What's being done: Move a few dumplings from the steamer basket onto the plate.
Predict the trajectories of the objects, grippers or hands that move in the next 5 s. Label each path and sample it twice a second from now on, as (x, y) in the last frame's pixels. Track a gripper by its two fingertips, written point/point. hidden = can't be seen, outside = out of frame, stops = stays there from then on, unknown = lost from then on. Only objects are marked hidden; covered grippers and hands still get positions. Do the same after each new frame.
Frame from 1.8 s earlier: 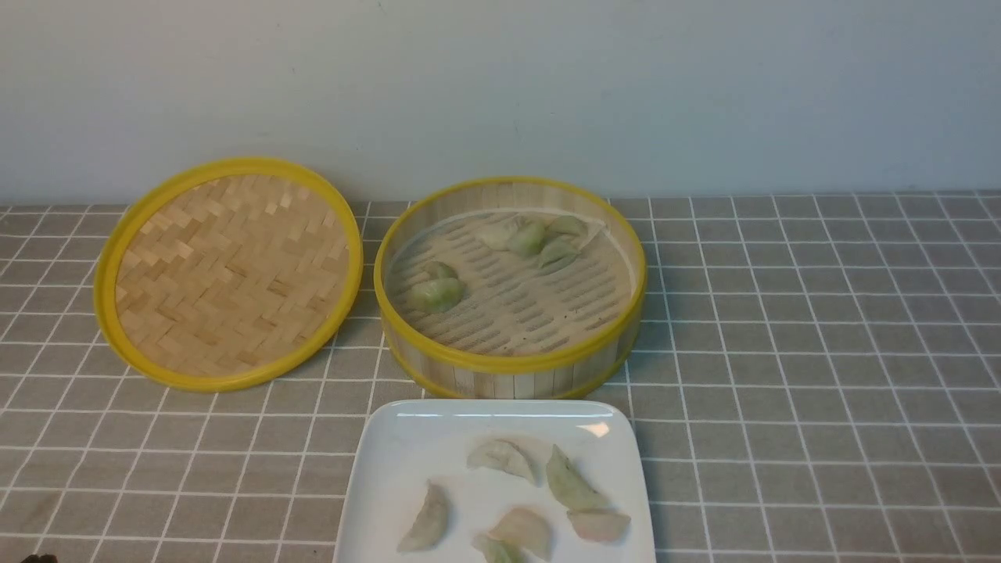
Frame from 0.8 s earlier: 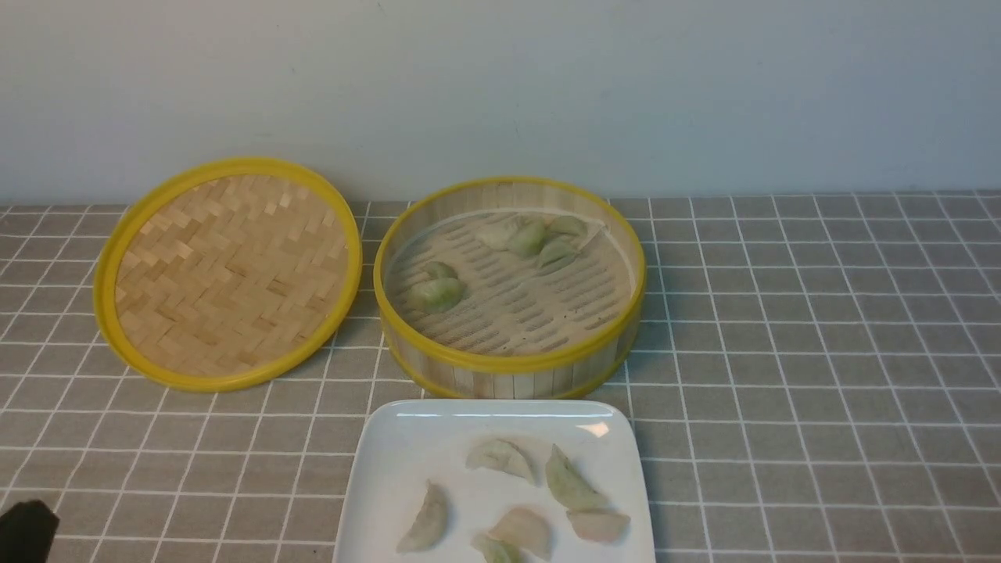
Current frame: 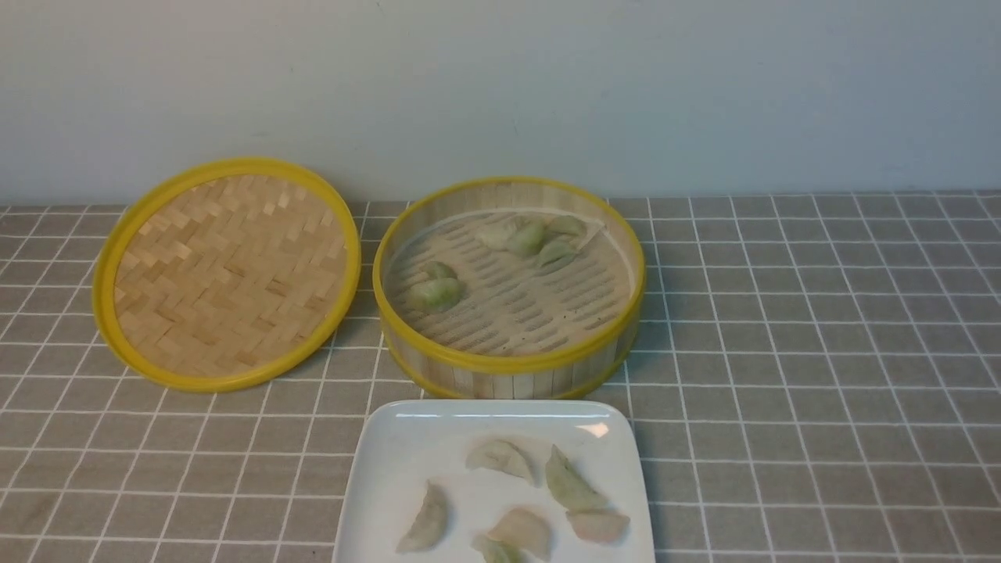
green dumpling: (438, 292) (438, 292) (438, 292) (438, 292) (435, 294) (424, 303) (411, 375) (399, 447) (413, 461) stops
robot's left gripper: outside (67, 278)/(67, 278) (340, 283)/(340, 283) (417, 247)/(428, 254) (428, 270)/(460, 292) (425, 295)/(449, 312) (410, 218)/(445, 231) (401, 437)/(431, 460) (403, 387)/(459, 422) (431, 198)/(486, 230) (422, 246)/(479, 258)
robot's right gripper: outside outside outside (977, 398)/(977, 398) (950, 395)/(951, 395) (948, 396)/(949, 396) (930, 380)/(931, 380) (926, 373)/(927, 373) (927, 353)/(927, 353) stops

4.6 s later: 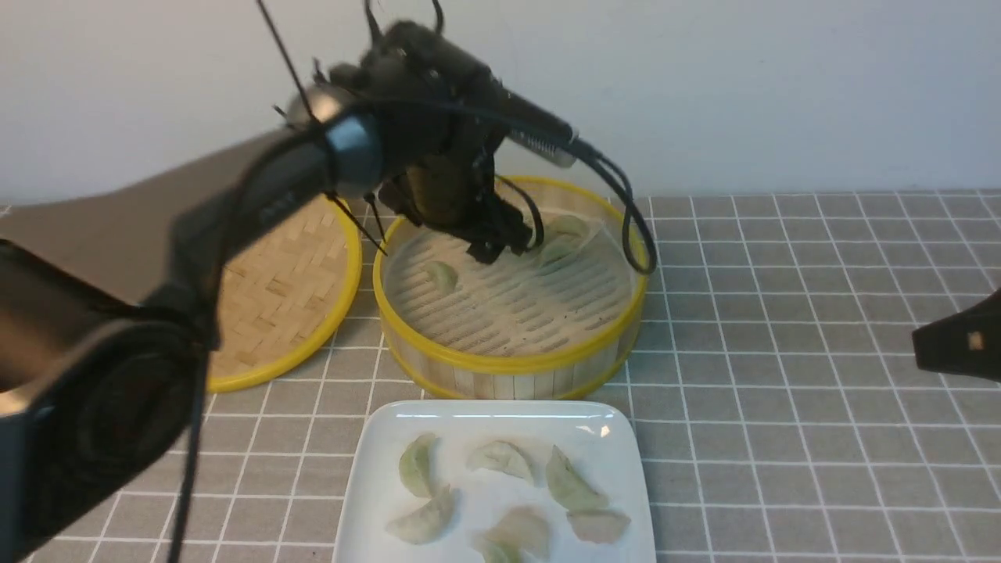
pale green dumpling: (440, 275) (443, 276) (447, 277) (452, 203) (438, 294) (409, 543) hidden hidden hidden hidden hidden
robot's left gripper: (430, 214)/(484, 245) (416, 247)/(474, 258) (435, 270)/(474, 276) (444, 203)/(461, 208) (449, 194)/(472, 199) (407, 544)/(426, 555) (395, 538)/outside (425, 449)/(426, 449) (316, 416)/(316, 416) (289, 453)/(289, 453) (290, 454)/(290, 454)
robot's right gripper: (927, 348)/(928, 348) (927, 355)/(927, 355) (926, 357)/(927, 356) (926, 357)/(926, 357) (925, 363)/(926, 363) (925, 360)/(926, 360) (921, 353)/(922, 353) (836, 205)/(836, 205) (626, 178)/(627, 178) (559, 229)/(586, 222) (534, 257)/(570, 242)

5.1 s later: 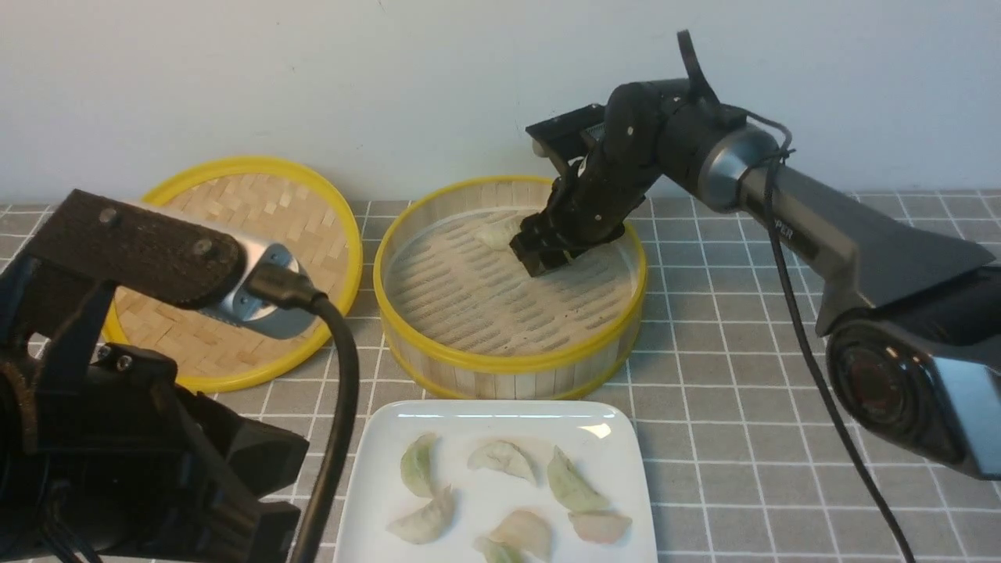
green dumpling: hidden (560, 246) (572, 224) hidden (504, 482) stops
robot's left gripper: (289, 456)/(289, 456) (276, 455)/(276, 455) (257, 430)/(257, 430) (252, 419)/(252, 419) (245, 407)/(245, 407) (245, 404)/(245, 404) (271, 367)/(271, 367) (242, 417)/(242, 417) (130, 450)/(130, 450) (109, 408)/(109, 408) (39, 500)/(39, 500)
robot's right gripper: (532, 264)/(566, 249) (573, 261)/(583, 256) (583, 200)/(595, 195) (549, 487)/(563, 478) (489, 470)/(535, 446) (765, 231)/(765, 231) outside outside stops

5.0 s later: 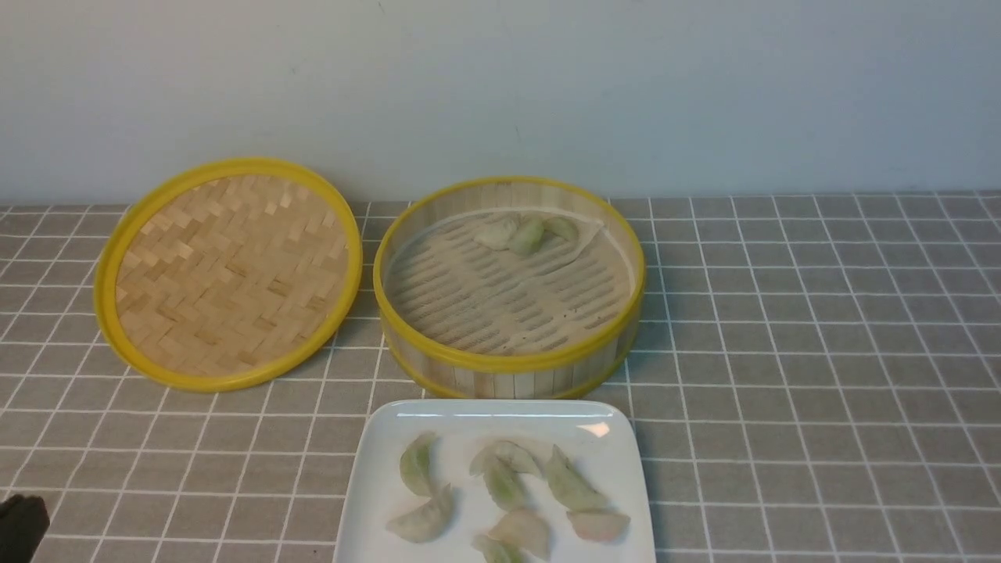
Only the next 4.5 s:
robot's left gripper: (38, 509)/(38, 509) outside outside stops

